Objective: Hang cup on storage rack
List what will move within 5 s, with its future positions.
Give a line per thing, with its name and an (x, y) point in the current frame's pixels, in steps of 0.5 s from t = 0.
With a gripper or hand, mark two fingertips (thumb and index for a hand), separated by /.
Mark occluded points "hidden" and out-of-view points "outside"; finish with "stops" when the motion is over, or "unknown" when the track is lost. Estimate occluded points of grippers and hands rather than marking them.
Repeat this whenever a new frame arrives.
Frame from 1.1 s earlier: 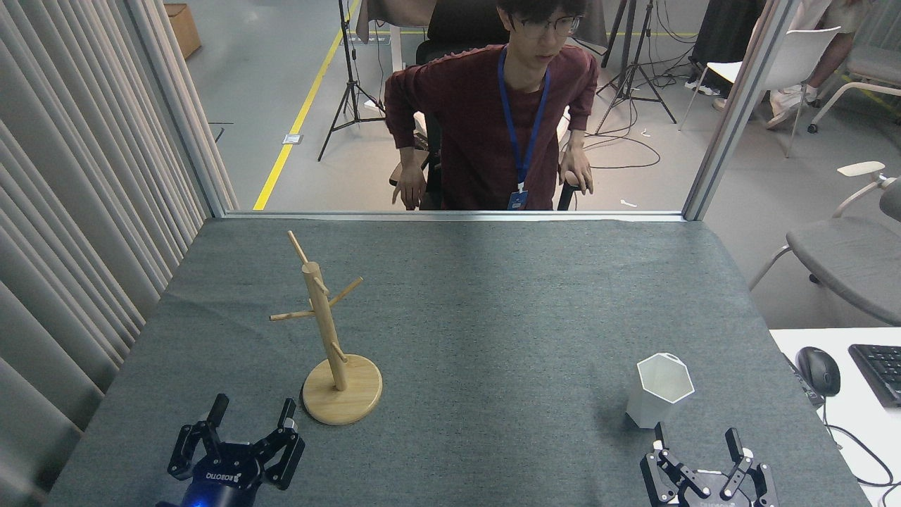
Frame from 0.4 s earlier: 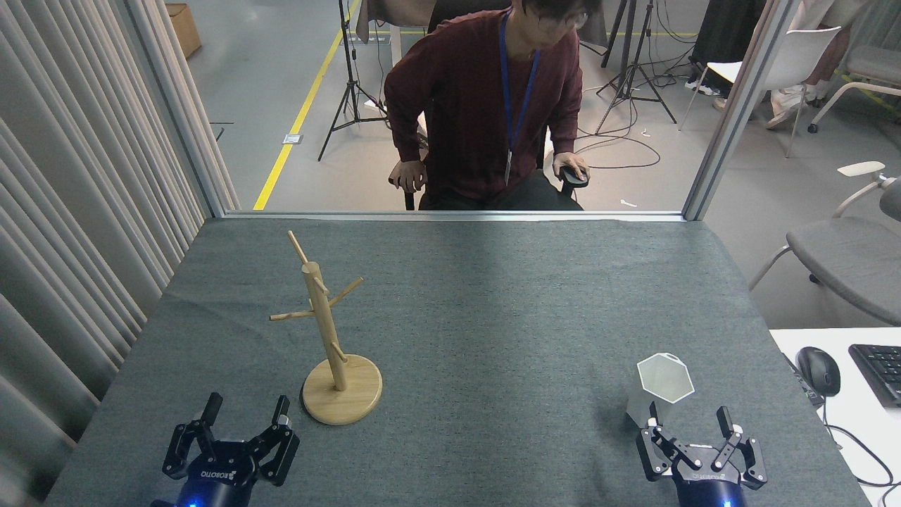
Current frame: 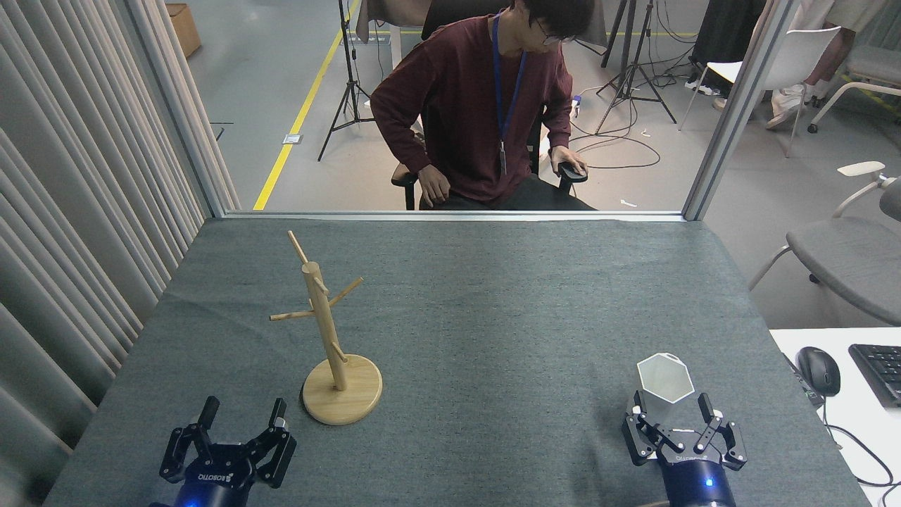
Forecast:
white hexagonal cup: (659, 390) (659, 389) (657, 379) (631, 349) (532, 351) (462, 387) (447, 404) (441, 418) (438, 415) (439, 413) (411, 402)
hand on the left: (448, 192)/(441, 201) (473, 203)/(468, 212) (478, 207)/(472, 215) (474, 207)/(469, 215) outside outside outside outside outside outside (490, 202)/(484, 211)
robot's left gripper: (218, 396)/(280, 397) (214, 396)/(276, 396) (208, 396)/(271, 396) (288, 402)/(345, 414) (380, 414)/(435, 443) (412, 402)/(469, 435) (425, 402)/(482, 437) (434, 399)/(476, 425) (439, 395)/(469, 413) (440, 392)/(471, 411) (425, 385)/(457, 402)
robot's right gripper: (698, 394)/(639, 393) (689, 384)/(632, 383) (670, 376)/(631, 377) (661, 328)/(618, 332) (543, 348)/(497, 366) (480, 374)/(433, 397) (464, 398)/(417, 424) (459, 409)/(411, 436) (470, 408)/(404, 445) (458, 382)/(386, 425) (641, 371)/(578, 362)

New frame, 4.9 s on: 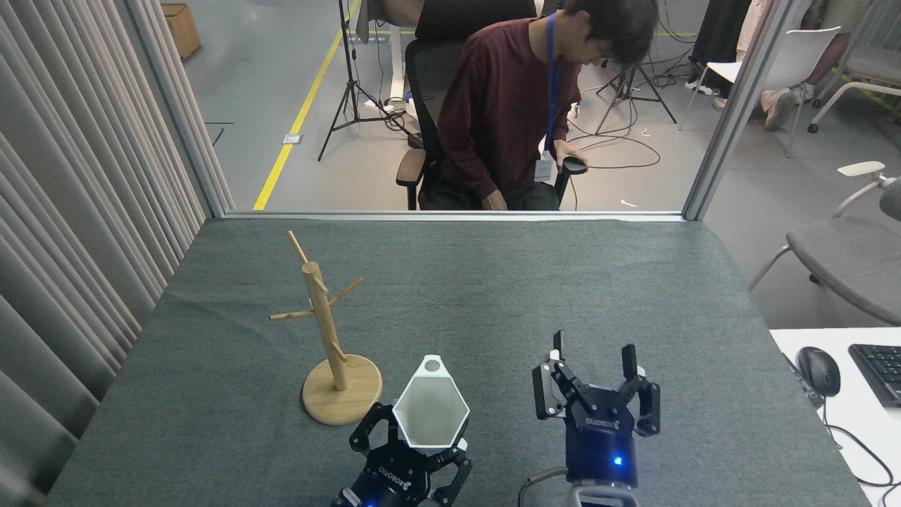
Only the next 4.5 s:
white hexagonal cup: (431, 408) (327, 376) (233, 354) (253, 339) (269, 337) (292, 343) (298, 349) stops
hand on the left: (505, 206)/(500, 214) (427, 187)/(418, 197) (425, 186)/(418, 196) (419, 180)/(411, 188) (418, 175)/(410, 185) (418, 175)/(410, 184) (419, 181)/(411, 190) (450, 197)/(442, 205) (435, 206)/(426, 215) outside
hand on the right: (559, 165)/(586, 162) (553, 161)/(580, 158) (559, 169)/(579, 176) (558, 176)/(570, 186) (556, 181)/(566, 191) (556, 183)/(566, 193) (551, 189)/(559, 199) (537, 200)/(546, 207) (539, 208)/(549, 215) outside
robot's left gripper: (432, 388)/(464, 406) (323, 357)/(359, 368) (215, 336)/(255, 343) (231, 322)/(268, 330) (248, 317)/(283, 327) (264, 331)/(321, 351) (271, 333)/(329, 352) (243, 383)/(305, 396) (242, 404)/(308, 410) (251, 426)/(315, 435)
robot's right gripper: (626, 346)/(563, 336) (676, 416)/(613, 408) (676, 415)/(612, 408) (675, 416)/(612, 410) (676, 414)/(612, 408) (675, 414)/(612, 408) (676, 416)/(613, 410) (676, 418)/(613, 411) (678, 439)/(613, 439) (673, 455)/(608, 462)

